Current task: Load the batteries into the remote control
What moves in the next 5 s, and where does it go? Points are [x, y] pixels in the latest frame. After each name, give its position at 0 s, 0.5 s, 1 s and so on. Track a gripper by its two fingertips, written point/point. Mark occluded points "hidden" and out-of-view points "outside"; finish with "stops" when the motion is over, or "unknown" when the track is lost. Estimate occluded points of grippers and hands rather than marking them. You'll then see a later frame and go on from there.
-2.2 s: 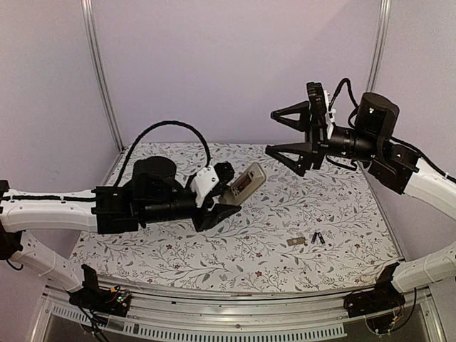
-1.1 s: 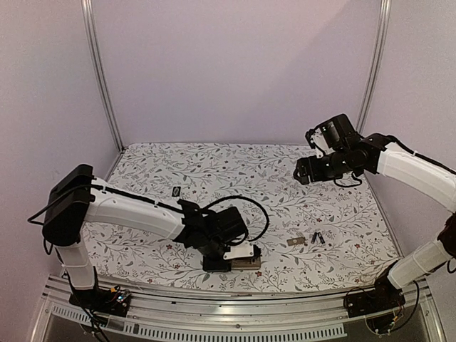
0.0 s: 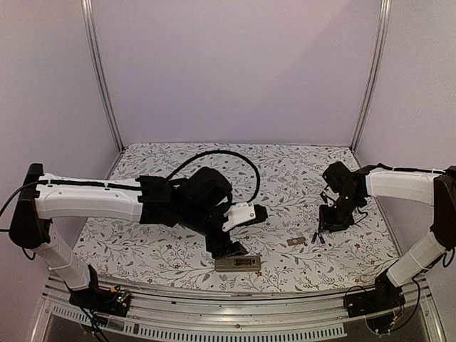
small dark battery: [321, 238] [321, 238] [325, 237] [327, 231] [315, 209] [279, 182] [258, 196] [243, 250] [240, 261] [239, 262] hidden
robot's left gripper: [241, 226]/[245, 253] [234, 206]/[244, 230] [231, 202]/[242, 224] [225, 197]/[239, 216] [226, 192]/[240, 209] [238, 182]/[250, 200] [212, 213]/[219, 238] [204, 257]/[200, 281] stops
robot's right gripper: [320, 230]/[329, 230] [321, 239]/[327, 239] [325, 237]/[326, 237] [330, 232]/[331, 232] [317, 204]/[318, 205] [271, 178]/[272, 177] [255, 198]/[256, 197] [247, 257]/[247, 256] [248, 262]/[249, 260] [246, 264]/[247, 262] [246, 267]/[247, 263]

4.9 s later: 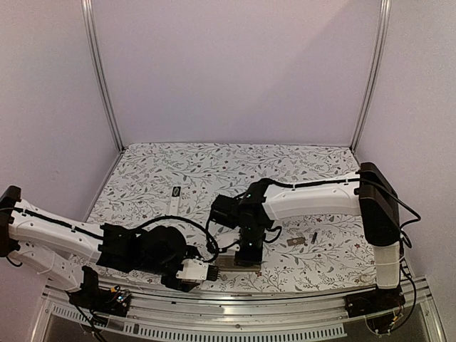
robot's left gripper: [202, 260]/[198, 284] [203, 259]/[199, 283] [207, 257]/[203, 284] [216, 248]/[214, 275] [225, 253]/[223, 277] [226, 256]/[226, 272] [227, 256]/[227, 272] [225, 255]/[226, 272] [221, 252]/[222, 274] [196, 235]/[206, 257] [173, 217]/[191, 235]
robot's right gripper: [246, 266]/[247, 263] [245, 266]/[246, 260] [237, 260]/[240, 251] [264, 253]/[271, 252] [260, 255]/[266, 255] [259, 257]/[266, 257] [256, 260]/[262, 260] [252, 258]/[257, 258] [240, 252]/[247, 249] [246, 271]/[244, 256] [246, 274]/[242, 259]

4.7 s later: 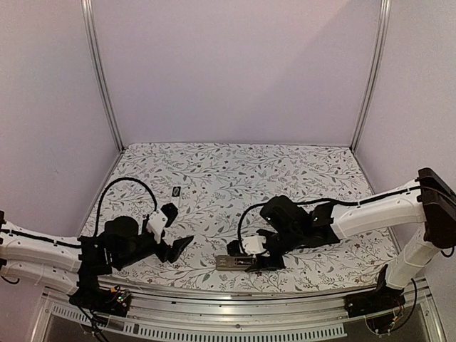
robot's right gripper: [247, 272]/[243, 256] [241, 271]/[238, 257] [240, 271]/[238, 258] [243, 271]/[240, 259] [244, 272]/[241, 259] [244, 273]/[241, 261] [243, 270]/[242, 263] [243, 270]/[241, 259] [244, 270]/[242, 258] [264, 190]/[271, 184] [314, 220]/[323, 220]

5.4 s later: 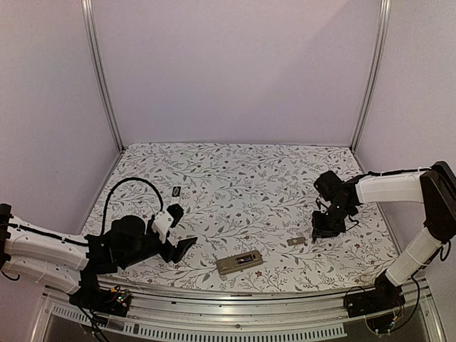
small dark battery: [314, 237] [314, 237] [315, 238] [311, 224] [290, 178] [274, 148] [259, 181] [261, 220] [256, 211] [251, 199] [249, 204]
robot's left gripper: [179, 220]/[196, 239] [179, 220]/[196, 239] [179, 220]/[196, 239] [179, 217]/[196, 236] [187, 191]/[204, 214] [201, 198]/[215, 224] [206, 202]/[220, 227] [216, 246]/[223, 274] [211, 244]/[220, 270] [224, 197]/[237, 224] [211, 211]/[225, 240]
robot's right gripper: [314, 235]/[322, 235] [312, 237]/[320, 238] [315, 240]/[320, 240] [313, 231]/[315, 231] [281, 153]/[282, 152] [274, 150]/[274, 149] [258, 182]/[259, 180] [264, 224]/[264, 222] [258, 231]/[259, 230] [249, 200]/[249, 198] [250, 205]/[250, 203]

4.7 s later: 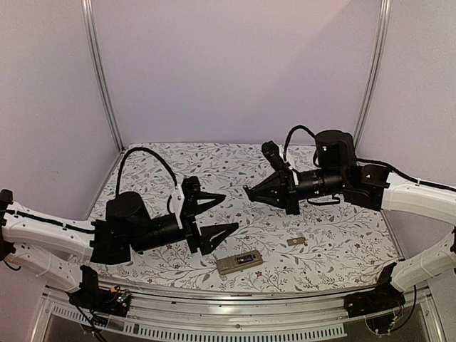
small dark battery: [249, 193] [247, 227] [245, 249] [243, 255] stops
robot's left gripper: [224, 197]/[237, 225] [199, 236]/[211, 261] [205, 260]/[213, 282] [208, 259]/[216, 280] [208, 258]/[215, 279] [208, 258]/[215, 279] [210, 257]/[218, 278] [219, 258]/[226, 280] [220, 258]/[227, 280] [230, 259]/[232, 266] [231, 256]/[232, 259]
robot's right gripper: [249, 197]/[249, 195] [248, 231]/[249, 229] [248, 257]/[248, 256] [244, 256]/[243, 254] [244, 257]/[244, 255] [243, 256]/[243, 254] [245, 257]/[245, 255] [245, 259]/[244, 255] [245, 261]/[244, 256] [247, 228]/[249, 221] [258, 243]/[264, 241]

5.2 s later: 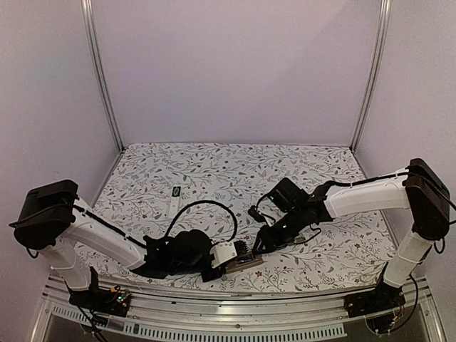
robot's left gripper: [233, 257]/[233, 259] [235, 258]/[236, 260] [238, 257]/[239, 259] [240, 257]/[241, 259] [237, 250]/[238, 252] [236, 254]/[236, 256] [237, 256]/[238, 258] [239, 256]/[240, 259] [240, 257]/[241, 259] [243, 257]/[243, 258] [246, 256]/[247, 257]
robot's right gripper: [254, 252]/[259, 251] [253, 252]/[258, 251] [252, 251]/[257, 250] [250, 248]/[256, 247] [251, 246]/[252, 245] [249, 253]/[249, 253] [248, 253]/[248, 253] [248, 254]/[248, 254] [249, 254]/[249, 254] [250, 253]/[250, 253] [253, 238]/[253, 238]

